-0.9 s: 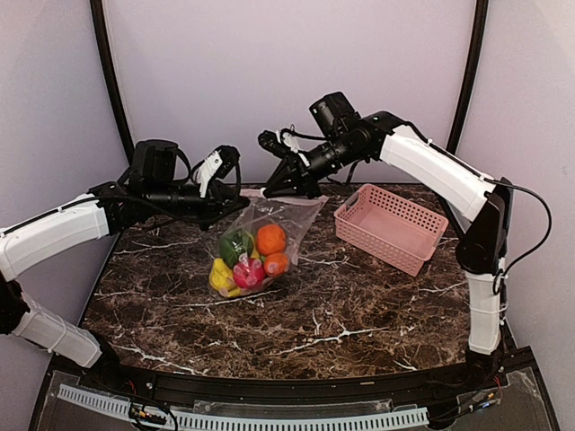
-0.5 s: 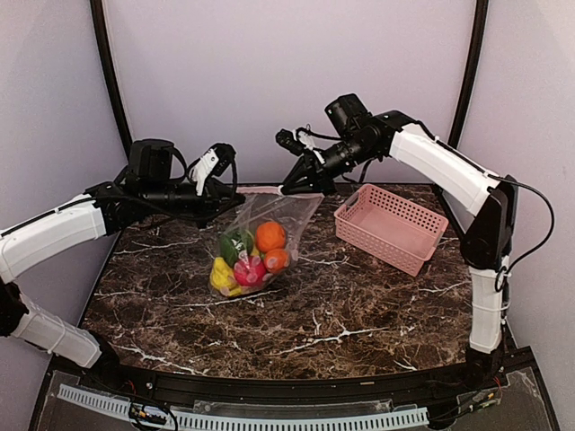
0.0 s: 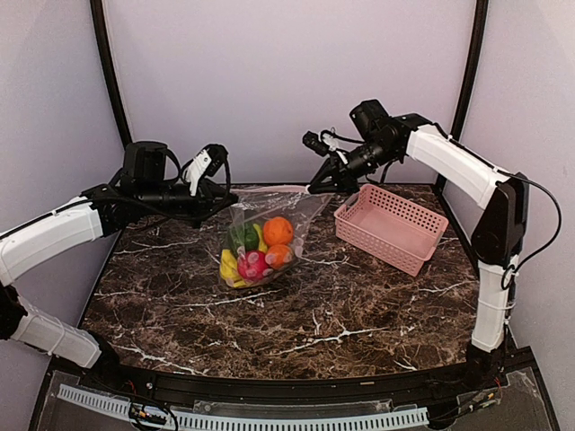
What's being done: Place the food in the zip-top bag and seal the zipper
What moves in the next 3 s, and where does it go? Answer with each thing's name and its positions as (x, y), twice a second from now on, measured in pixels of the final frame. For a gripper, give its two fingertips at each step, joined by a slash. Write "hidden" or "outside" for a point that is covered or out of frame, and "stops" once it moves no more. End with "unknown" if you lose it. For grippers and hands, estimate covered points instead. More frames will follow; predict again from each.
clear zip-top bag of toy food: (267, 233) (269, 233) (268, 231) (267, 225) (271, 231) (286, 298) (287, 300)
robot's left gripper: (234, 197)/(235, 197) (231, 200)/(231, 200) (231, 184)/(231, 185) (225, 189)/(227, 192) (223, 167)/(236, 187) (260, 193)/(269, 213) (229, 222)/(246, 250)
robot's right gripper: (312, 191)/(312, 189) (327, 195)/(328, 193) (327, 174)/(327, 172) (325, 191)/(325, 189) (310, 185)/(310, 181) (319, 204)/(319, 197) (381, 201)/(395, 183)

